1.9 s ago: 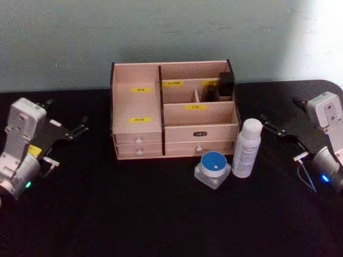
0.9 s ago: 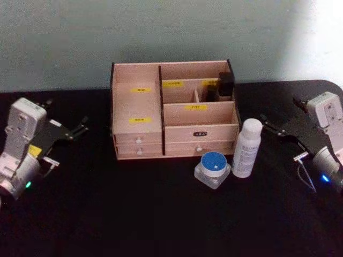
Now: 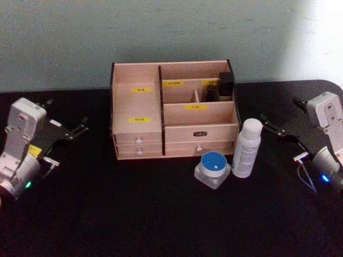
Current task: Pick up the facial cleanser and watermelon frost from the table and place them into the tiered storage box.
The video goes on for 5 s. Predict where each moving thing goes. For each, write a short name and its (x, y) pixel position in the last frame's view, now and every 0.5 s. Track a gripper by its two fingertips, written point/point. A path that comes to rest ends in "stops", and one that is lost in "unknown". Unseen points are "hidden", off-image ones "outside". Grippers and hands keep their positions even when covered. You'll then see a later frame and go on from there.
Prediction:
white cleanser bottle: (247, 148) (247, 148) (247, 148) (247, 148) (247, 148) (247, 148) (247, 148) (247, 148) (247, 148) (242, 132) (237, 111)
robot's right gripper: (264, 115)/(295, 98) (266, 121)/(297, 103) (273, 140)/(304, 121) (257, 160)/(285, 139) (244, 155)/(272, 138) (235, 146)/(262, 131) (232, 145)/(259, 129) (234, 144)/(257, 130) (237, 141)/(253, 132) (241, 138)/(257, 128) (239, 110)/(256, 98)

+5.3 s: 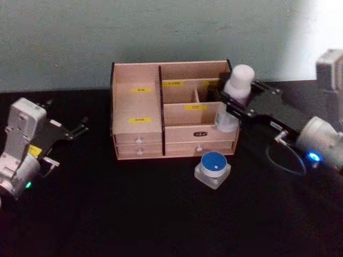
white cleanser bottle: (234, 99) (211, 75) (198, 69) (188, 67) (184, 73) (183, 82) (183, 90) stops
robot's right gripper: (224, 92)/(240, 80) (201, 69)/(216, 58) (188, 61)/(203, 52) (176, 59)/(191, 49) (173, 67)/(188, 58) (173, 78)/(187, 69) (174, 83)/(188, 73) (173, 83)/(189, 73) (170, 86)/(193, 70) (172, 77)/(196, 61) (189, 98)/(213, 78)

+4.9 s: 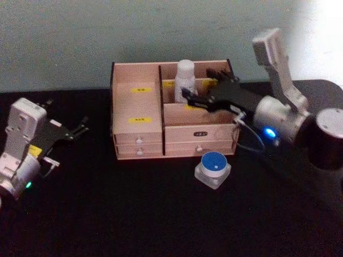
robot's right gripper: (185, 90)/(209, 71) (201, 134)/(223, 112) (208, 166)/(228, 142) (209, 176)/(229, 152) (209, 177)/(229, 154) (208, 174)/(229, 152) (205, 172)/(226, 150) (203, 171)/(223, 150) (203, 172)/(223, 150) (205, 168)/(220, 153) (206, 166)/(221, 151)

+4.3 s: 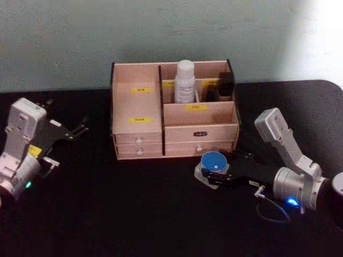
clear cream jar with blue lid: (213, 170) (213, 167) (210, 157) (196, 132) (174, 108) (153, 98) (141, 95) (139, 100) (139, 101) stops
robot's right gripper: (204, 170)/(221, 151) (205, 168)/(220, 152) (204, 159)/(219, 142) (190, 129)/(205, 111) (167, 105)/(182, 88) (143, 94)/(158, 77) (133, 92)/(148, 77) (131, 97)/(145, 82) (131, 99)/(145, 84) (128, 102)/(148, 81) (128, 101)/(148, 80)

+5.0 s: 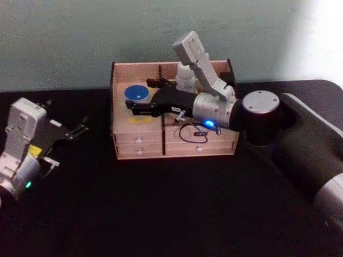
robot's right gripper: (128, 101)/(148, 80) (128, 82)/(150, 59) (168, 53)/(194, 32) (227, 54)/(256, 40) (255, 84)/(287, 75) (257, 113)/(287, 105) (251, 128)/(280, 119) stops

